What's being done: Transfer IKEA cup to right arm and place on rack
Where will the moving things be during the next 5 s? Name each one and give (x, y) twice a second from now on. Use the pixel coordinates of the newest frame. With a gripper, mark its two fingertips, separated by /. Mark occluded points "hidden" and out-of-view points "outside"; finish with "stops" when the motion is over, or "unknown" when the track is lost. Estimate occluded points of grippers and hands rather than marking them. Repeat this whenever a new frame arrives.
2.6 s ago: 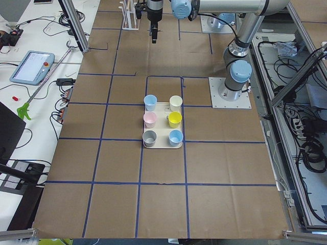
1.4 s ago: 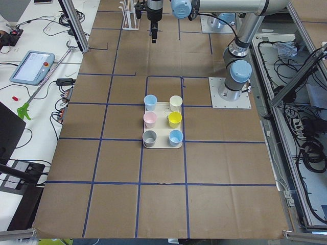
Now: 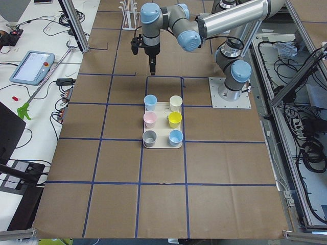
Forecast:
light blue cup: (150, 103) (150, 103) (150, 103) (150, 103) (150, 103) (149, 101) (148, 99) (146, 98) (138, 82) (130, 65) (125, 48)
robot's left gripper: (153, 75)/(154, 63) (152, 87)/(153, 75) (152, 96)/(153, 84) (151, 101)/(152, 89) (153, 103)/(154, 92) (153, 103)/(154, 95) (153, 100)/(153, 100) (148, 94)/(148, 94) (141, 80)/(142, 79) (132, 62)/(133, 62) (123, 41)/(123, 40)
robot's right gripper: outside outside outside outside (154, 0)/outside outside outside outside outside/(142, 1) outside/(151, 6) outside/(155, 5)

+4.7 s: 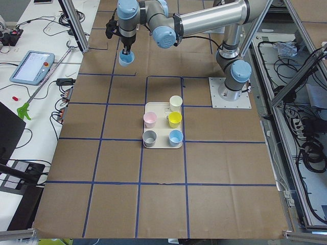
light blue cup: (126, 59) (124, 41) (121, 23) (127, 16) (137, 14) (140, 12) stops
robot's left gripper: (129, 54)/(129, 54) (121, 32)/(121, 32) (123, 19)/(123, 18) (137, 15)/(137, 15) (143, 13)/(144, 13) (147, 12)/(147, 12) stops
robot's right gripper: outside/(153, 6) outside/(155, 5) outside/(155, 6) outside/(155, 5) outside/(155, 6) outside/(156, 9) (146, 1)/(154, 12) (142, 3)/(150, 14) (138, 4)/(146, 15) (137, 5)/(145, 16) (137, 6)/(145, 16)

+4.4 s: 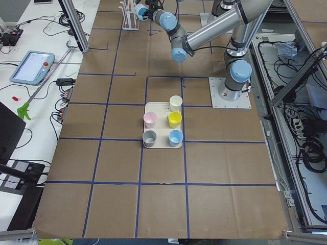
light blue cup: (142, 12) (142, 12) (142, 12) (141, 11) (141, 10) (137, 9) (133, 8) hidden hidden hidden hidden
robot's left gripper: (148, 11)/(148, 11) (148, 11)/(148, 11) (148, 11)/(148, 11) (147, 11)/(148, 10) (143, 13)/(152, 8) (135, 21)/(147, 14) (126, 32)/(137, 23) (118, 49)/(124, 38) (130, 53)/(132, 42) (141, 44)/(142, 34) (144, 48)/(145, 37)
robot's right gripper: (137, 5)/(145, 16) (137, 6)/(145, 16) (138, 8)/(144, 16) (137, 7)/(143, 15) (137, 7)/(143, 15) (136, 6)/(142, 14) (127, 2)/(132, 8) outside/(125, 1) outside outside outside

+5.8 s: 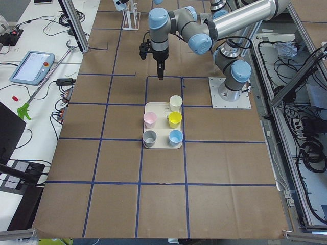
light blue cup: (120, 4) (120, 6) (121, 9) (121, 11) stops
cream cup: (176, 103) (176, 103) (176, 103) (176, 103) (176, 103) (176, 103) (175, 104) (171, 101) (162, 92) (138, 76) (127, 57)
robot's left gripper: (162, 80)/(163, 68) (174, 82)/(175, 71) (176, 89)/(176, 78) (177, 97)/(176, 86) (177, 102)/(176, 90) (177, 102)/(177, 92) (177, 100)/(177, 98) (173, 98)/(173, 98) (163, 85)/(163, 85) (142, 71)/(142, 70) (123, 48)/(123, 48)
robot's right gripper: (118, 3)/outside (119, 4)/outside outside outside outside outside outside stops

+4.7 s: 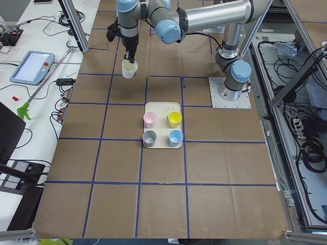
cream cup: (129, 69) (126, 49) (122, 29) (124, 17) (131, 16) (138, 15) (144, 14) stops
robot's left gripper: (132, 63)/(132, 62) (121, 39)/(121, 38) (123, 19)/(123, 19) (134, 14)/(135, 14) (148, 14)/(148, 14) (151, 14)/(151, 14) stops
robot's right gripper: outside outside outside outside outside/(144, 1) outside/(146, 5) outside/(150, 6) outside/(153, 10) (146, 1)/(154, 13) (142, 4)/(150, 15) (139, 7)/(148, 18)

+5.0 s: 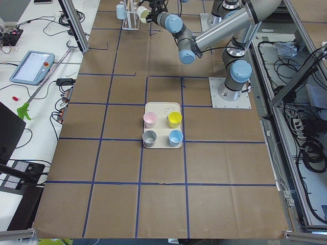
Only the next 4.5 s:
robot's left gripper: (150, 14)/(151, 14) (150, 14)/(151, 14) (150, 14)/(151, 13) (150, 13)/(151, 13) (150, 13)/(151, 13) (149, 14)/(152, 12) (144, 16)/(156, 11) (136, 27)/(147, 20) (128, 41)/(137, 31) (131, 43)/(137, 32)
robot's right gripper: (139, 7)/(148, 17) (138, 8)/(147, 18) (138, 8)/(147, 19) (138, 8)/(146, 18) (138, 10)/(145, 18) (138, 10)/(144, 17) (138, 10)/(144, 17) (136, 8)/(142, 16) (129, 5)/(134, 11) outside/(129, 2)

